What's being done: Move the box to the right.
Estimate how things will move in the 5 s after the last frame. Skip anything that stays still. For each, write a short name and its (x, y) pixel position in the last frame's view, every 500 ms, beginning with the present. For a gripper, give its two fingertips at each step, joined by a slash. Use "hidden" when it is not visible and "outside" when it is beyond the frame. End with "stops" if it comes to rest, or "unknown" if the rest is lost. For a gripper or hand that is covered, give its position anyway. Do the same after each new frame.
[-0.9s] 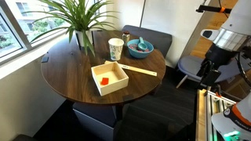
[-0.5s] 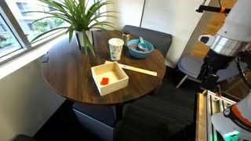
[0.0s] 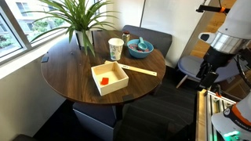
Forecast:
light wooden box: (110, 78) (110, 78) (110, 78) (110, 78) (110, 78) (110, 78) (110, 78) (110, 78) (110, 78) (110, 68) (114, 54)
small red block: (105, 81) (105, 81) (105, 81) (105, 81) (105, 81) (105, 81) (105, 81) (105, 81) (106, 81) (107, 71) (116, 57)
gripper: (197, 78)/(197, 90) (183, 46)/(180, 53) (161, 45)/(157, 52) (161, 45)/(155, 51) (147, 55)/(132, 59) (140, 61)/(123, 63) (133, 64)/(117, 68) (127, 67)/(120, 70) (122, 71)/(121, 71) (122, 63)/(121, 64) (134, 44)/(133, 44)

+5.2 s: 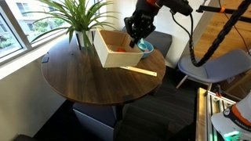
light wooden box: (117, 49) (128, 27) (141, 16) (152, 14) (154, 13) (149, 15) (144, 17) (140, 21) (135, 27) (134, 32) (133, 35)
gripper: (133, 46)/(132, 46) (140, 27)/(139, 27) (161, 19)/(160, 19) (164, 19)/(163, 18) (172, 16)/(171, 16) (166, 18)/(166, 18) (155, 19)/(155, 19) (147, 23)/(147, 23) (143, 28)/(142, 28) (142, 33)/(141, 33) (140, 35)/(139, 35)

